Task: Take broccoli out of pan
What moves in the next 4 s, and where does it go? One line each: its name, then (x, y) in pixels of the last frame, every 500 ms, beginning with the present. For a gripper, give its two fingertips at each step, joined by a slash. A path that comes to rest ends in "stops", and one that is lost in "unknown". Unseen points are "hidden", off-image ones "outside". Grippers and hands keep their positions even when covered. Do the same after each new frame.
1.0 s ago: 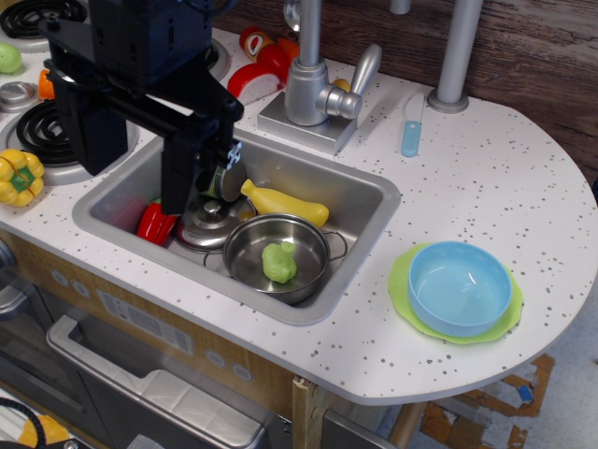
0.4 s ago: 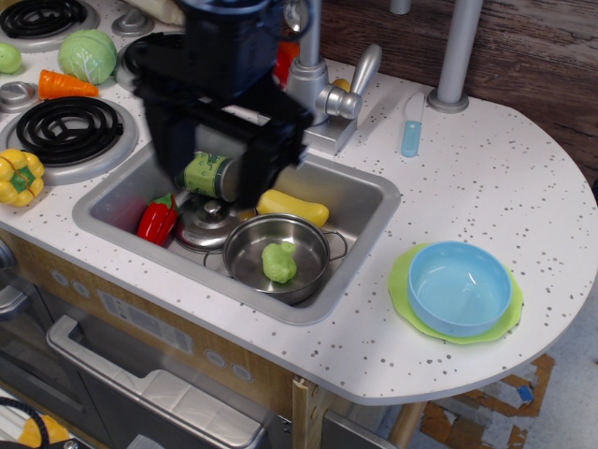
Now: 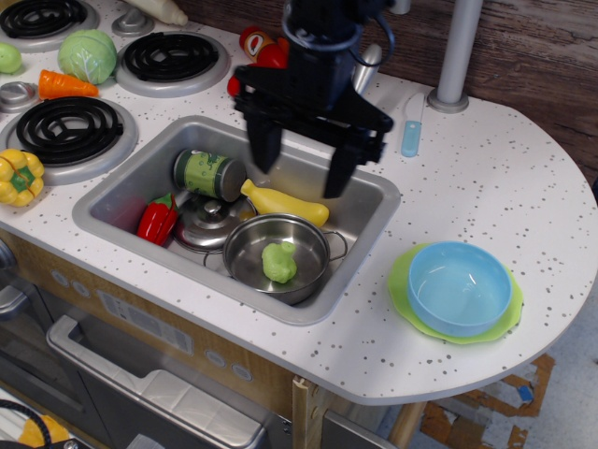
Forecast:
green toy broccoli: (278, 262) (278, 262) (278, 262) (278, 262) (278, 262) (278, 263) (268, 252) (204, 128) (163, 81)
black robot gripper: (265, 172)/(332, 197) (265, 207)/(321, 228) (249, 235)/(297, 252) (255, 245)/(302, 261) (257, 258)/(303, 273) (260, 268)/(294, 281) (248, 259)/(284, 271) (182, 131)/(219, 147) (146, 80)/(172, 98)

